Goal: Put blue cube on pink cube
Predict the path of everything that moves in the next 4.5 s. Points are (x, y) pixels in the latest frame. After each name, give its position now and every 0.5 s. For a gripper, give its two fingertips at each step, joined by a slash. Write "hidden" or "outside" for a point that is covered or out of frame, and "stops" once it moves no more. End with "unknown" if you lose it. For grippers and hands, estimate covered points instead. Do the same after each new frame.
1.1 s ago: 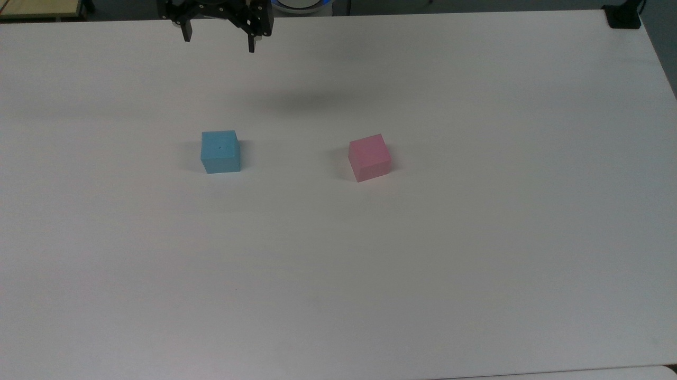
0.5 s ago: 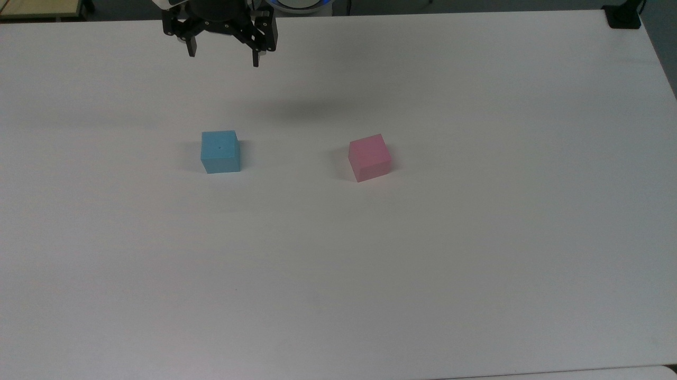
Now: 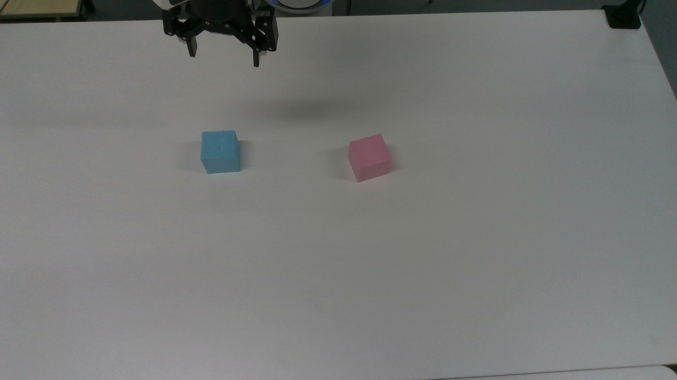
blue cube: (221, 152) (221, 152) (221, 152) (220, 152) (233, 145) (293, 125) (362, 128) (369, 137) (368, 141) (367, 142)
gripper: (196, 52)/(254, 62) (195, 57)/(252, 66) (178, 106)/(230, 113) (191, 149)/(237, 152) (198, 148)/(229, 148) (280, 122)/(314, 122) (344, 129)/(376, 128) (352, 141)/(382, 140) (344, 142)/(389, 140) (332, 120)/(385, 119)

